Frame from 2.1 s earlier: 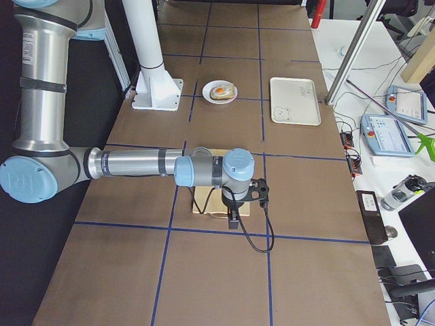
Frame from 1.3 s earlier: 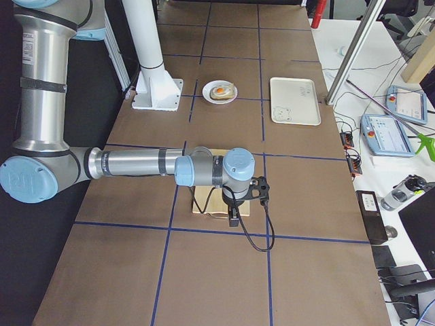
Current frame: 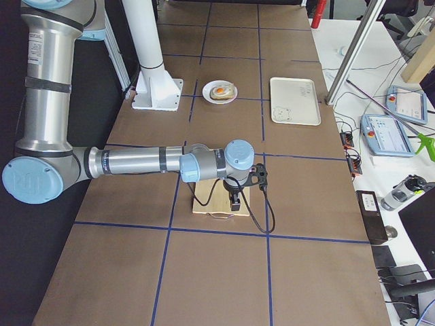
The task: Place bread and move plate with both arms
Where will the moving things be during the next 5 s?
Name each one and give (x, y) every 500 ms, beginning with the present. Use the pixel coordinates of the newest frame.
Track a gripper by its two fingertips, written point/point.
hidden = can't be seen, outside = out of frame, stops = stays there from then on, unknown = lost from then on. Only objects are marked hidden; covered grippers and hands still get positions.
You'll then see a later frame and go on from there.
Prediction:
plain bread slice: hidden (228, 170) (228, 170) (228, 170) (228, 170) (228, 170) (228, 170) (228, 170) (228, 170) (228, 170) (228, 157)
robot's right gripper: (231, 184)/(233, 205) (226, 169)/(227, 189) (224, 166)/(223, 184) (228, 165)/(228, 181) (230, 165)/(229, 178) (229, 167)/(228, 178) (229, 170)/(228, 176) (229, 168)/(228, 178) (228, 169)/(228, 178) (227, 173)/(227, 176) (228, 166)/(228, 167)

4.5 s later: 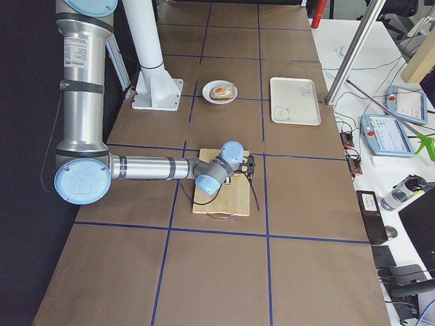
plain bread slice: (228, 170) (228, 157) (227, 137) (225, 104) (224, 91) stops
robot's left gripper: outside outside outside outside outside outside outside outside outside outside (237, 13)/(236, 14)
robot's right gripper: (227, 173)/(227, 176) (228, 166)/(228, 167) (230, 133)/(230, 133) (224, 97)/(224, 98) (219, 87)/(219, 88) (221, 90)/(221, 91) (223, 91)/(223, 91) (222, 92)/(222, 93) (223, 89)/(222, 96) (227, 91)/(226, 106) (234, 108)/(230, 124)

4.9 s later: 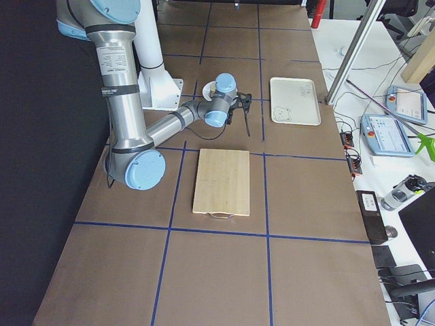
robot's left gripper: (237, 9)/(236, 10) (234, 34)/(235, 36) (232, 57)/(234, 57) (220, 74)/(223, 72) (216, 78)/(219, 76) (217, 80)/(219, 78) (218, 82)/(219, 80) stops
robot's right gripper: (233, 106)/(230, 122) (235, 118)/(231, 134) (234, 125)/(231, 141) stops

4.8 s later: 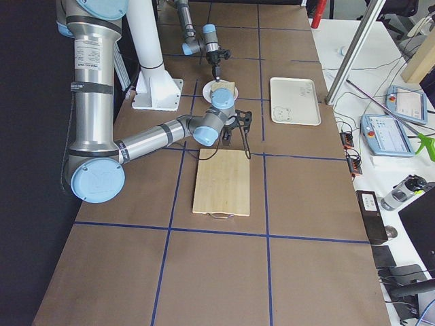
plain bread slice: (223, 88) (239, 86) (255, 83) (272, 81) (289, 88) (300, 92) stops
white round plate: (220, 92) (236, 90) (252, 88) (268, 86) (286, 93) (297, 96) stops
bread slice with fried egg: (223, 92) (239, 90) (255, 88) (272, 86) (289, 93) (299, 96) stops
robot's left gripper: (218, 84)/(219, 84) (219, 81)/(219, 81) (233, 75)/(233, 74) (261, 76)/(261, 76) (281, 85)/(281, 84) (287, 87)/(288, 86) (287, 87)/(288, 87) (281, 89)/(284, 88) (274, 84)/(280, 80) (272, 66)/(278, 61) (281, 38)/(283, 38)
robot's right gripper: (232, 126)/(229, 143) (232, 126)/(229, 143) (231, 125)/(228, 142) (234, 123)/(231, 141) (235, 124)/(231, 142) (236, 124)/(232, 142) (236, 124)/(232, 142) (236, 124)/(232, 142) (236, 123)/(232, 141) (242, 130)/(239, 149) (248, 152)/(246, 172)

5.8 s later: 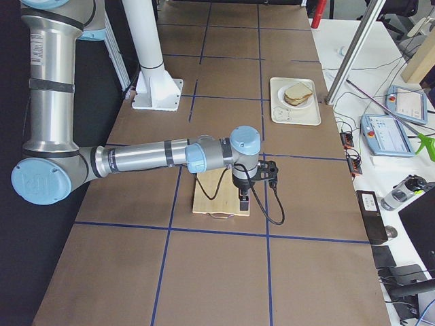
robot's left gripper: outside/(267, 4) outside outside outside stops
robot's right gripper: (243, 187)/(244, 208) (242, 190)/(242, 212) (238, 191)/(239, 214) (228, 196)/(228, 219) (232, 199)/(233, 222) (235, 201)/(236, 223) (229, 198)/(229, 221) (230, 198)/(230, 221) (229, 204)/(229, 227) stops

